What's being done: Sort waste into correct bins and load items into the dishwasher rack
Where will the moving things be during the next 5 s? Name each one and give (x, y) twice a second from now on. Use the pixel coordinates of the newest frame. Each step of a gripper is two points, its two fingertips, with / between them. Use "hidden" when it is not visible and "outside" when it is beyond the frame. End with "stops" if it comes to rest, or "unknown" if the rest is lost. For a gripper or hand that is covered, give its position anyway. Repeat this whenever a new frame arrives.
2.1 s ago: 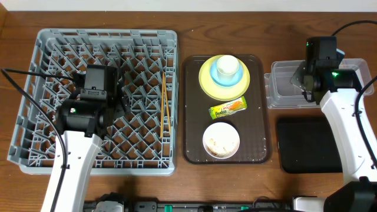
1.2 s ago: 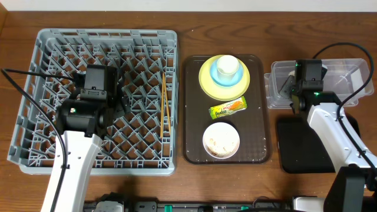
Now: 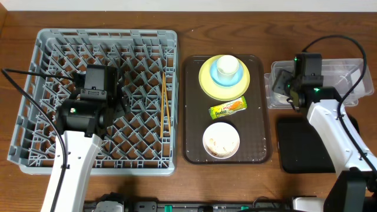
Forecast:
yellow-green snack wrapper: (228, 108) (228, 108) (228, 108) (229, 109) (227, 108) (233, 102) (238, 96) (248, 92) (272, 90) (296, 89) (301, 89)
robot's right gripper: (279, 79)/(292, 84) (244, 82)/(256, 83) (235, 95)/(245, 95) (235, 106)/(246, 107) (234, 108)/(249, 109) (236, 110)/(247, 111) (243, 113)/(243, 113) (269, 82)/(269, 82) (310, 84)/(310, 84) (320, 86)/(320, 86) (311, 88)/(311, 88)

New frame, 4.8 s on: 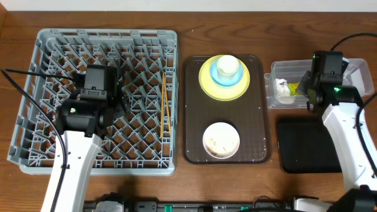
pale pink bowl: (221, 140) (221, 140) (221, 140) (221, 140) (221, 140) (221, 140) (221, 140) (221, 140) (230, 132) (236, 127) (236, 127)
rice and food scraps: (220, 144) (220, 144) (220, 144) (220, 144) (220, 144) hidden (220, 144) (220, 144) (230, 135) (236, 130) (236, 130)
robot's right gripper: (318, 86)/(318, 86) (301, 86)/(315, 93) (293, 84)/(321, 96) (282, 84)/(295, 87) (231, 117)/(231, 117) (200, 163)/(200, 163) (193, 172)/(195, 171) (202, 160)/(203, 159) (215, 152)/(219, 151) (216, 149)/(223, 147) (214, 140)/(222, 136)

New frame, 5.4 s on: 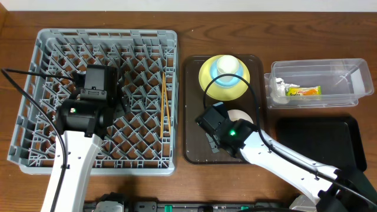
pale pink bowl: (236, 127) (236, 127) (236, 127) (236, 127) (236, 127) (236, 127) (235, 127) (235, 128) (235, 128) (240, 127) (248, 125)
rice and food scraps: (236, 130) (236, 130) (236, 130) (236, 130) (236, 130) (236, 130) (235, 130) (235, 130) (235, 130) (240, 129) (248, 128)
robot's right gripper: (218, 136)/(227, 133) (216, 135)/(224, 132) (217, 137)/(223, 135) (217, 137)/(223, 135) (216, 137)/(223, 135) (217, 137)/(222, 135) (219, 139)/(223, 138) (219, 139)/(223, 137) (218, 137)/(221, 136) (220, 137)/(220, 137) (230, 126)/(230, 126)

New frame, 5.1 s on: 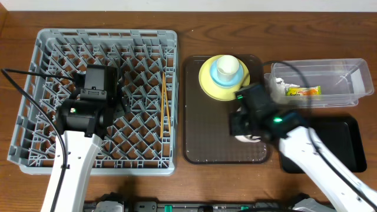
pale pink bowl: (250, 124) (291, 125) (316, 125) (317, 125) (317, 132) (316, 139) (318, 134) (319, 126) stops
rice and food scraps: (250, 128) (291, 129) (317, 132) (318, 137) (317, 147) (315, 156) (316, 158) (313, 154) stops
robot's right gripper: (235, 122)/(235, 122) (286, 122)/(286, 122) (311, 115)/(311, 115) (315, 113)/(315, 113) (319, 119)/(319, 119) (323, 131)/(323, 131) (326, 128)/(326, 128) (329, 123)/(329, 123) stops

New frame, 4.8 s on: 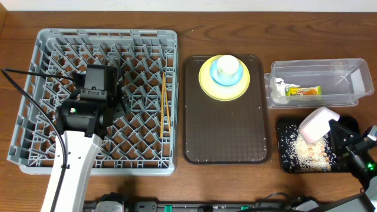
pale pink bowl: (318, 125) (317, 126) (314, 126) (288, 124) (262, 125) (247, 129) (239, 132) (238, 135) stops
robot's right gripper: (331, 122)/(331, 122) (331, 122)/(331, 122) (330, 122)/(330, 122) (293, 118)/(293, 118) (255, 124)/(255, 124) (233, 132)/(233, 132) (221, 138)/(221, 138) (222, 139)/(222, 139) (218, 143)/(231, 139) (222, 98)/(229, 96) (224, 97)/(225, 97)

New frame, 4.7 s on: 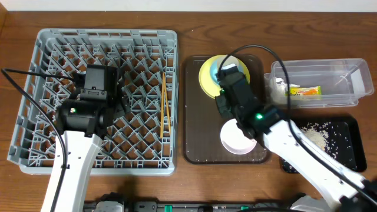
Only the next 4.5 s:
yellow plate: (224, 78) (224, 78) (224, 78) (224, 78) (224, 79) (224, 80) (227, 84) stops
light blue bowl: (226, 72) (226, 72) (226, 72) (226, 73) (227, 74) (227, 76) (229, 78) stops
white cup: (227, 67) (227, 67) (227, 67) (228, 67) (228, 68) (228, 70) (230, 73) stops
robot's right gripper: (225, 91)/(229, 89) (224, 99)/(224, 99) (222, 100)/(225, 98) (220, 100)/(227, 97) (217, 104)/(227, 100) (219, 105)/(227, 101) (221, 109)/(230, 104) (218, 107)/(221, 105) (219, 105)/(219, 105) (220, 104)/(220, 104)

